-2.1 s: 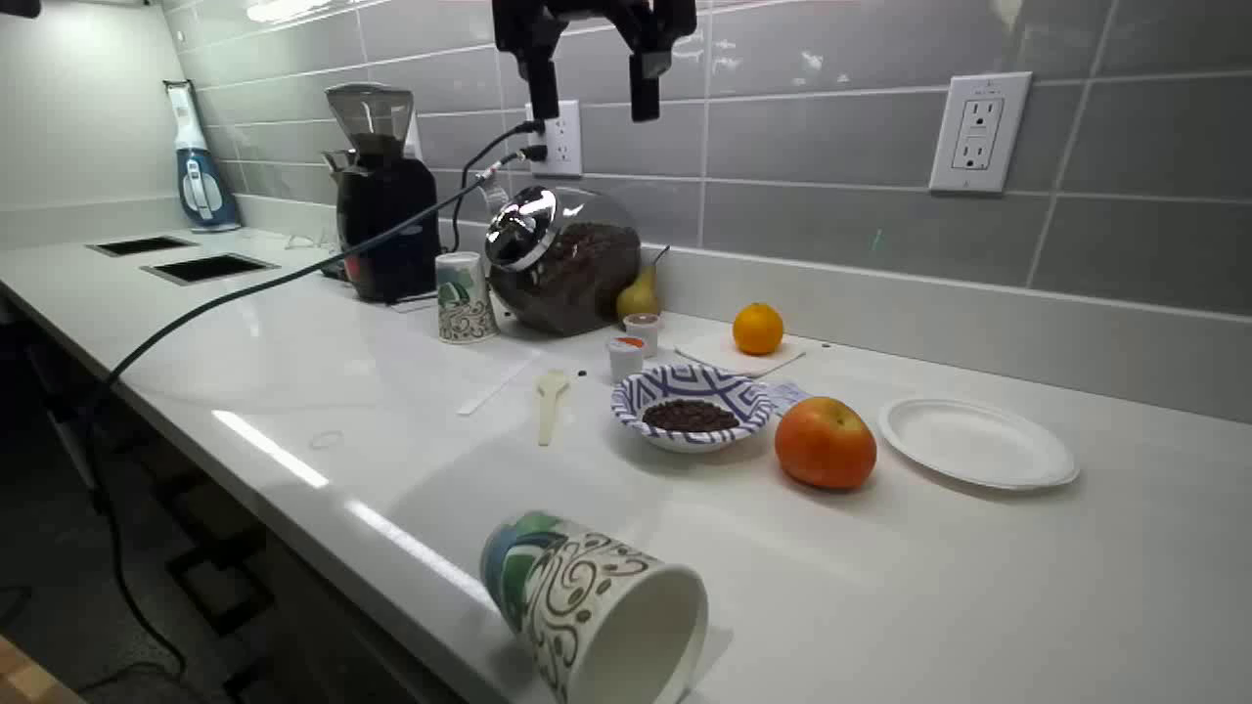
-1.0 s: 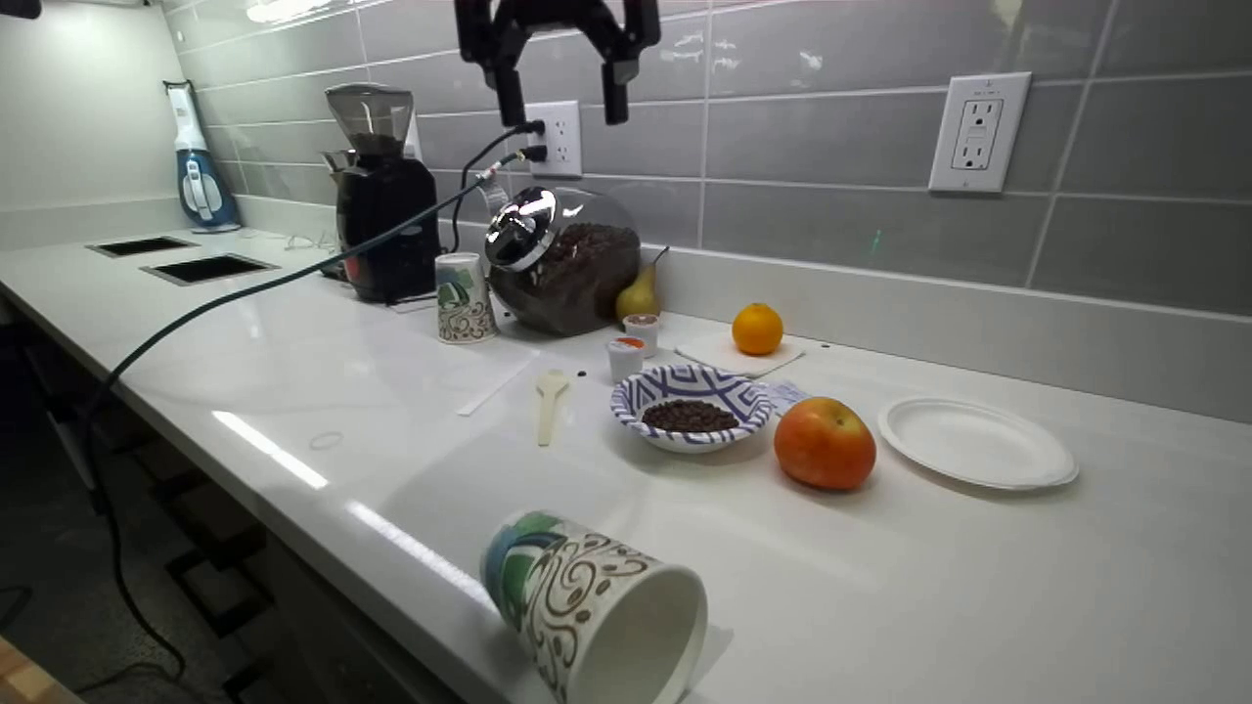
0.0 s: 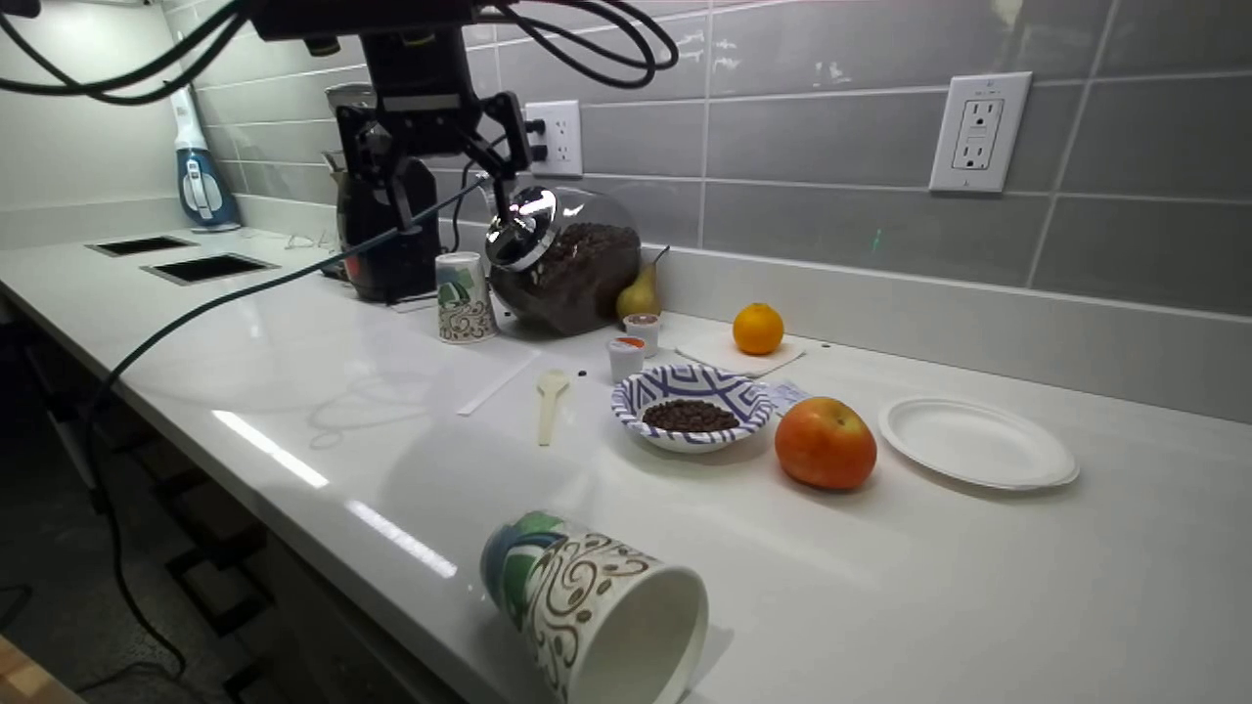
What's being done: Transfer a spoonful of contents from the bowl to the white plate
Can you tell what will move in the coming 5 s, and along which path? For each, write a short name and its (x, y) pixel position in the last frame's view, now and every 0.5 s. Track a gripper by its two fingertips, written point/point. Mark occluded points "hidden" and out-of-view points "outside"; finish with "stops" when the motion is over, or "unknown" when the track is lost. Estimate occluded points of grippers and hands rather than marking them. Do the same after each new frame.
gripper: (505, 222)/(413, 230) (516, 289)/(426, 293) (534, 343)/(445, 351) (536, 355)/(447, 361) (565, 385)/(480, 390) (573, 402)/(518, 406) (567, 387)/(523, 391) (562, 381)/(522, 385) (564, 386)/(530, 389) (569, 396)/(535, 399) (558, 401)/(546, 402)

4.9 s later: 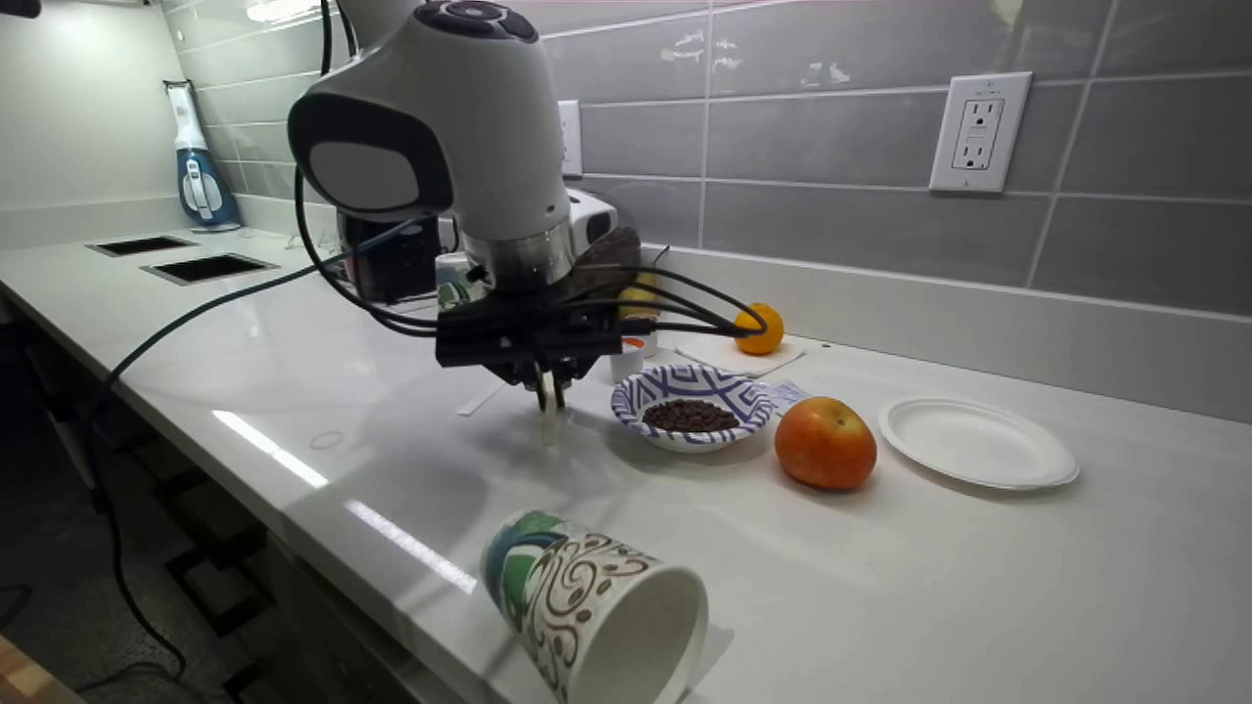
cream plastic spoon: (550, 403) (548, 405) (568, 408) (595, 366) (594, 261) (632, 261) (636, 305) (661, 360) (689, 395) (705, 405) (716, 411)
gripper: (558, 401)/(546, 402) (556, 404)/(544, 405) (569, 409)/(557, 411) (605, 373)/(593, 377) (565, 240)/(551, 243) (646, 262)/(630, 267) (645, 302)/(629, 306) (671, 361)/(654, 365) (701, 397)/(685, 402) (723, 402)/(708, 407) (732, 409)/(718, 414)

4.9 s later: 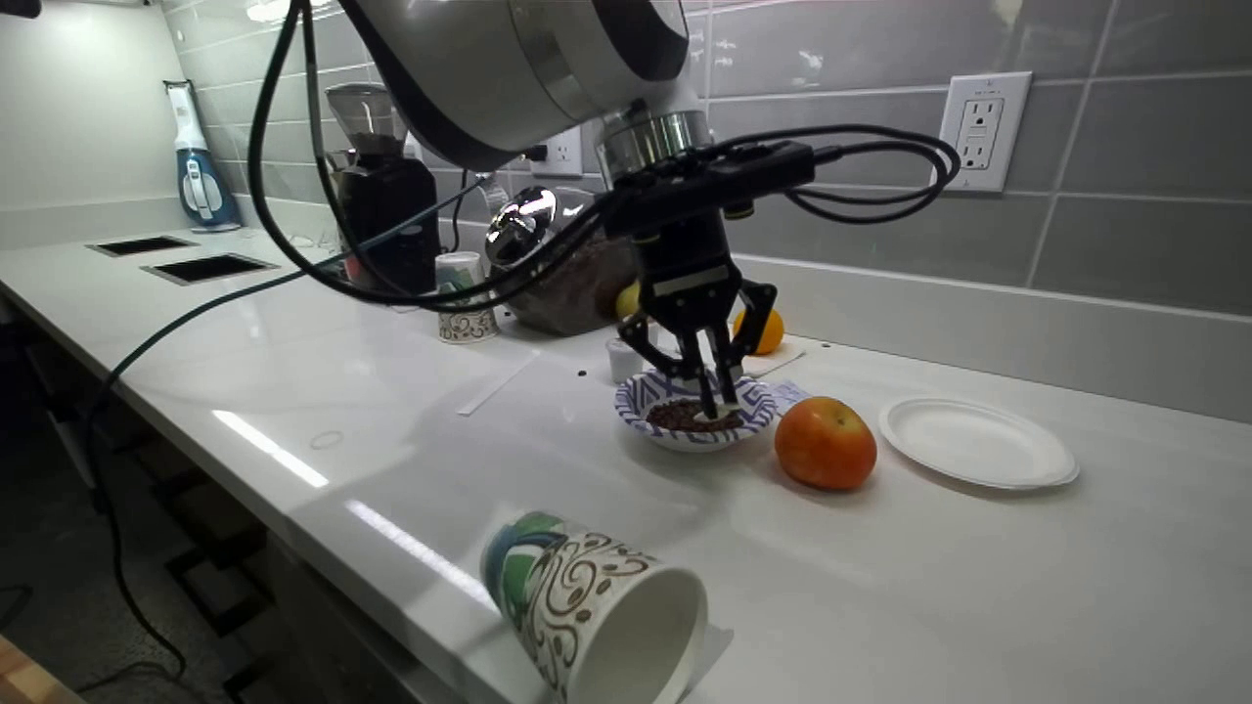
cream plastic spoon: (716, 411) (717, 414) (708, 411) (703, 407) (698, 403) (691, 400) (685, 401) (681, 402) (679, 383) (687, 351) (684, 307)
spoonful of coffee beans: (694, 417) (697, 414) (698, 411) (696, 405) (694, 399) (689, 393) (684, 390) (681, 386) (679, 365) (687, 329) (684, 287)
gripper: (731, 409)/(717, 414) (730, 413)/(717, 418) (722, 407)/(709, 411) (718, 404)/(705, 409) (712, 396)/(699, 400) (699, 395)/(687, 399) (688, 396)/(676, 399) (687, 398)/(674, 400) (681, 381)/(669, 382) (695, 350)/(681, 351) (689, 308)/(675, 308)

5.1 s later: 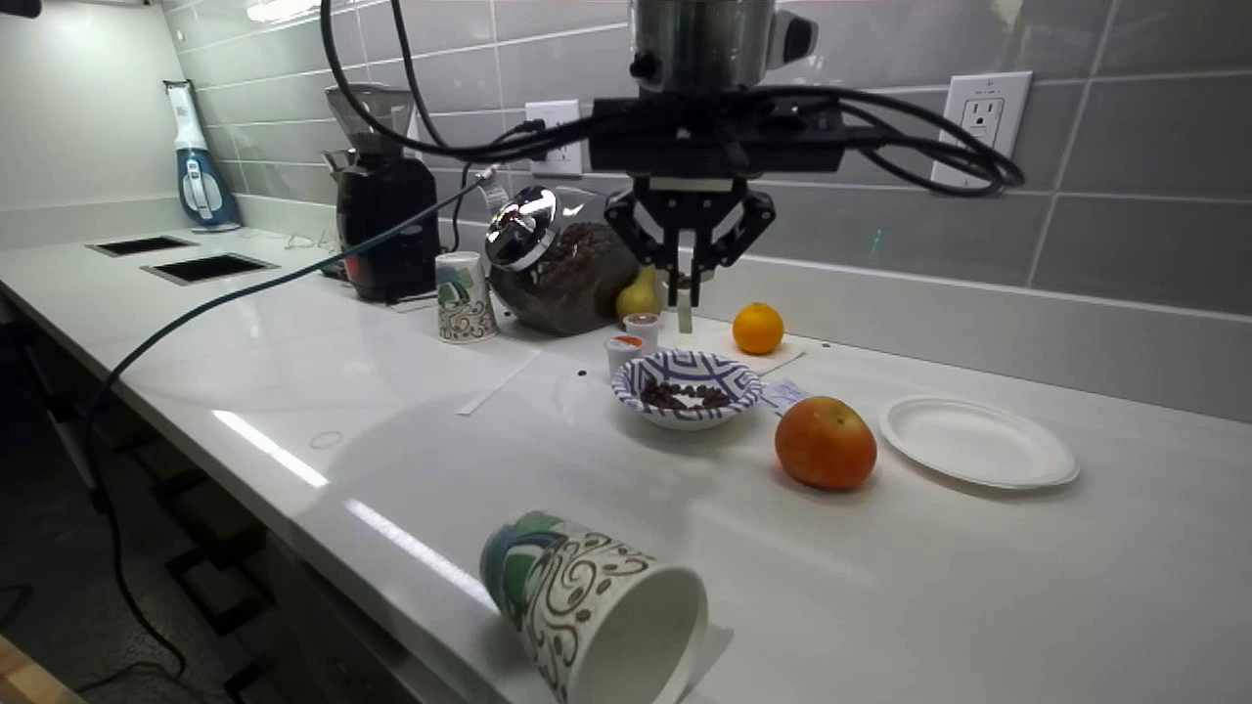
cream plastic spoon: (683, 301) (732, 290) (791, 315) (850, 342) (914, 370) (999, 402) (1050, 418) (1057, 408) (1037, 391) (1016, 386) (996, 380)
spoonful of coffee beans: (683, 282) (732, 271) (792, 293) (852, 317) (916, 343) (996, 374) (1040, 393) (1044, 389) (1011, 399) (967, 435) (979, 452)
gripper: (692, 302)/(677, 302) (741, 291)/(723, 290) (784, 304)/(766, 302) (838, 326)/(818, 324) (927, 369)/(906, 368) (1012, 403)/(989, 402) (1063, 419)/(1039, 421) (1072, 405)/(1049, 410) (1050, 386)/(1029, 393) (1031, 381)/(1013, 391) (1018, 383)/(1002, 395)

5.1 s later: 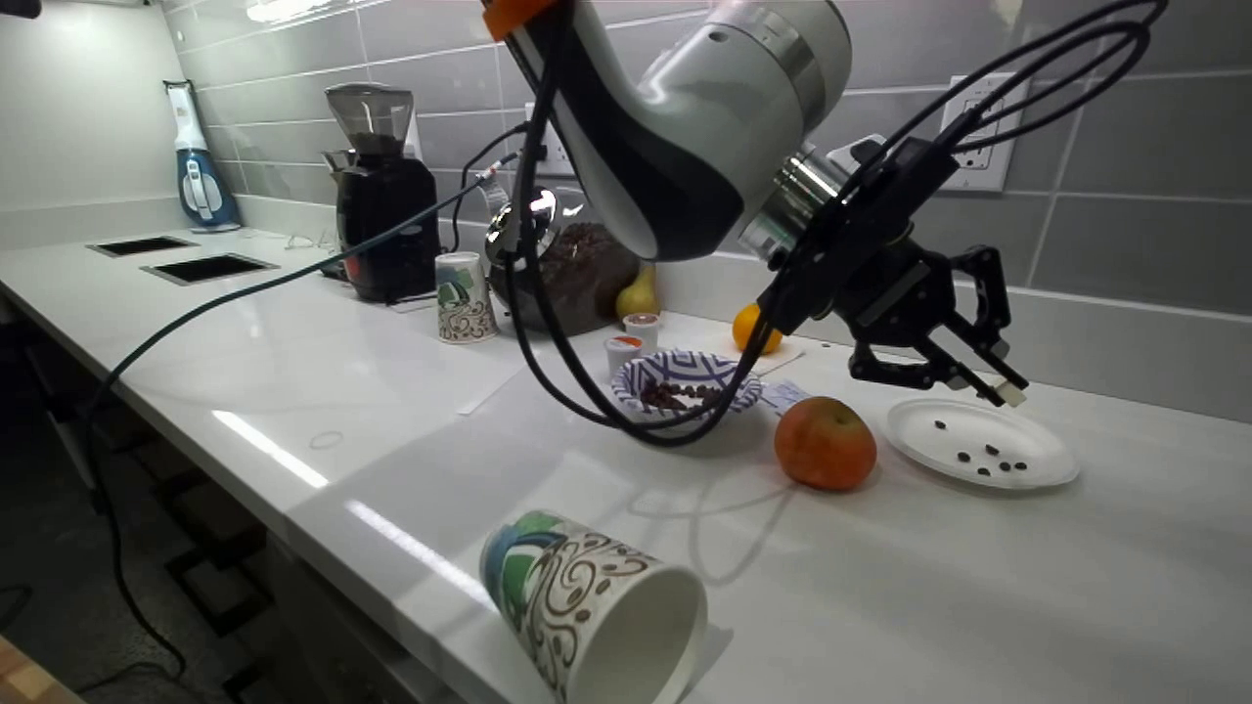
cream plastic spoon: (994, 379) (990, 290) (846, 286) (691, 288) (556, 291) (515, 337) (525, 374) (546, 396) (553, 409) stops
gripper: (1014, 383)/(999, 394) (1020, 285)/(1002, 298) (856, 301)/(838, 307) (693, 303)/(678, 305) (565, 299)/(551, 300) (516, 342)/(502, 342) (532, 376)/(519, 377) (551, 391)/(539, 393) (570, 401)/(541, 406) (610, 384)/(537, 394) (616, 333)/(524, 330)

